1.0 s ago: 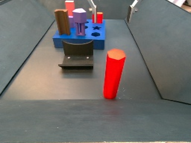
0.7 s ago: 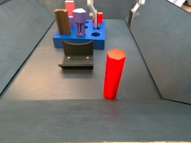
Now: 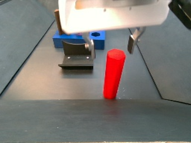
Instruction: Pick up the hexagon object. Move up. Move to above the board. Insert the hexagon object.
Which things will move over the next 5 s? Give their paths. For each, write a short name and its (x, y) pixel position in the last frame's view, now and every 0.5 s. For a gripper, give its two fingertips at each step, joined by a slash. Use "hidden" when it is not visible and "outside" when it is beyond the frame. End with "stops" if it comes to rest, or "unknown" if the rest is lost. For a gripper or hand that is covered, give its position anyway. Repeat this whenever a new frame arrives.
red hexagonal peg: (114, 74) (114, 74) (111, 74) (112, 74) (113, 66) (113, 48) (114, 26) (112, 10) (110, 4) (109, 1) hidden
gripper: (96, 56)/(127, 52) (94, 68)/(127, 63) (104, 67)/(119, 65) (104, 67)/(119, 65) (104, 60)/(120, 58) (104, 38)/(121, 37) (106, 11)/(124, 9) outside outside outside outside

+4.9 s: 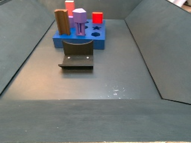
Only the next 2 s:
red hexagonal peg: hidden (107, 0) (101, 5) (98, 11) (96, 17)
gripper: outside outside outside (91, 3)/(100, 3) (91, 7)/(100, 6)

